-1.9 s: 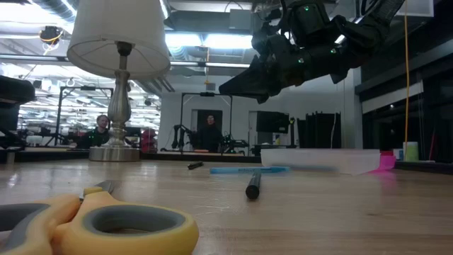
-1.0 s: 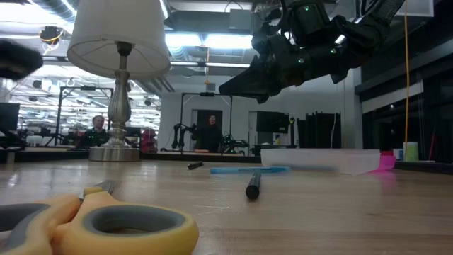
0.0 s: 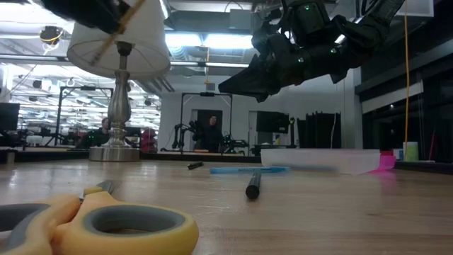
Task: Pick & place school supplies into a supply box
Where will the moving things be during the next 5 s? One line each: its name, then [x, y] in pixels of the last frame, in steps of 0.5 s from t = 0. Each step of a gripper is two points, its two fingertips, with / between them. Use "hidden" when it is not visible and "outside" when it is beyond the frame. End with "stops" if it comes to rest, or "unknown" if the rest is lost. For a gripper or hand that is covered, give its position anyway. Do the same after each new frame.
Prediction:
yellow pencil: [123, 23] [162, 34] [196, 42] [203, 32] [205, 27] [206, 27] [210, 30] [217, 33] stops
robot's left gripper: [122, 29]/[120, 29] [170, 51]/[169, 50] [194, 51]/[194, 51] [203, 30]/[203, 29] [205, 33]/[205, 33] [205, 35]/[205, 34] [206, 32]/[207, 31] [216, 41]/[216, 41] [216, 36]/[216, 35] stops
robot's right gripper: [219, 88]/[219, 90] [220, 90]/[219, 91] [218, 80]/[217, 80] [235, 29]/[235, 30] [235, 19]/[234, 21] [226, 10]/[224, 17] [212, 11]/[211, 18] [212, 11]/[211, 18] [212, 11]/[211, 18] [211, 14]/[211, 15] [212, 19]/[211, 20]

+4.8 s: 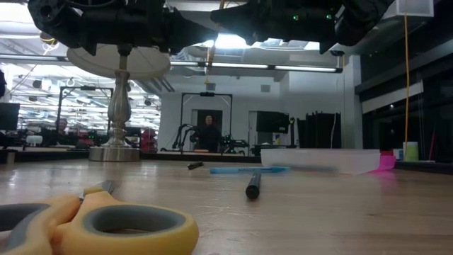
yellow pencil: [217, 32] [217, 32] [219, 41] [237, 46] [279, 71] [304, 93] [314, 105] [319, 121] [317, 137] [316, 144] [318, 157]
robot's left gripper: [216, 35]/[216, 34] [212, 25]/[213, 21] [187, 15]/[184, 10] [185, 42]/[184, 41] [184, 51]/[184, 50] [184, 51]/[184, 50] [184, 51]/[184, 50] [185, 49]/[185, 48] stops
robot's right gripper: [211, 15]/[211, 16] [212, 20]/[211, 20] [212, 27]/[212, 28] [230, 43]/[230, 44] [271, 77]/[272, 77] [298, 95]/[299, 96] [306, 106]/[307, 106] [314, 133]/[315, 133] [309, 142]/[310, 142] [309, 146]/[311, 147] [311, 146]/[314, 147]

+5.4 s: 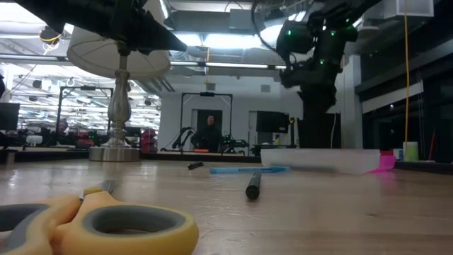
robot's left gripper: [185, 47]/[185, 46] [188, 58]/[188, 57] [203, 79]/[205, 78] [198, 119]/[202, 119] [193, 146]/[197, 146] [192, 147]/[197, 147] [189, 147]/[198, 146] [182, 155]/[193, 154] [191, 161]/[202, 160] [186, 171]/[195, 172] [186, 172]/[190, 174]
robot's right gripper: [305, 131]/[307, 132] [280, 100]/[280, 101] [282, 100]/[282, 100] [282, 100]/[282, 101] [282, 101]/[282, 101] [283, 101]/[283, 102] [286, 106]/[286, 107] [276, 90]/[276, 90] stops

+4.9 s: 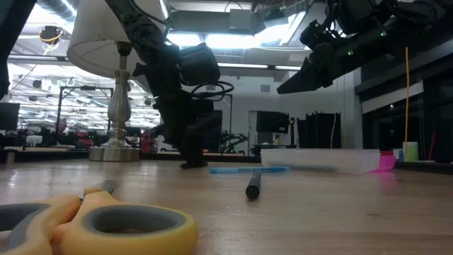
black pen: [194, 165] [195, 151] [196, 137] [205, 110] [219, 76] [225, 58] [225, 51] [226, 47] [229, 46] stops
robot's left gripper: [185, 172]/[191, 173] [188, 168]/[188, 168] [191, 136]/[191, 136] [212, 109]/[213, 109] [224, 76]/[224, 76] [225, 53]/[225, 53] [226, 45]/[226, 45] [228, 43]/[228, 43] stops
robot's right gripper: [277, 91]/[277, 92] [278, 93]/[278, 93] [281, 99]/[281, 99] [283, 102]/[283, 102] [277, 92]/[278, 93] [271, 75]/[271, 76] [266, 46]/[265, 48] [265, 39]/[264, 40] [250, 35]/[250, 41] [226, 34]/[226, 40] [226, 31]/[226, 33]

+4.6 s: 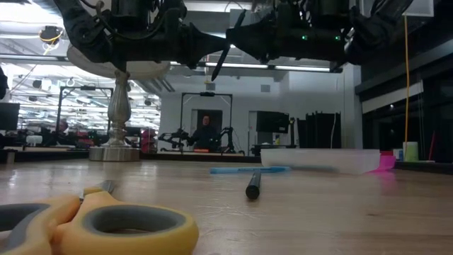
black pen: [229, 45] [229, 44] [229, 43] [236, 50] [265, 57] [290, 69] [299, 93] [309, 118] [316, 136] [306, 138] [306, 140]
robot's left gripper: [229, 43]/[229, 43] [229, 43]/[229, 42] [229, 42]/[229, 38] [216, 35]/[214, 29] stops
robot's right gripper: [226, 33]/[226, 39] [226, 31]/[226, 32] [226, 30]/[226, 32] [231, 39]/[231, 40] [257, 51]/[258, 52] [281, 64]/[283, 65] [292, 77]/[293, 78] [299, 117]/[300, 117] [304, 139]/[305, 138] [303, 146]/[304, 145] [303, 146]/[305, 145]

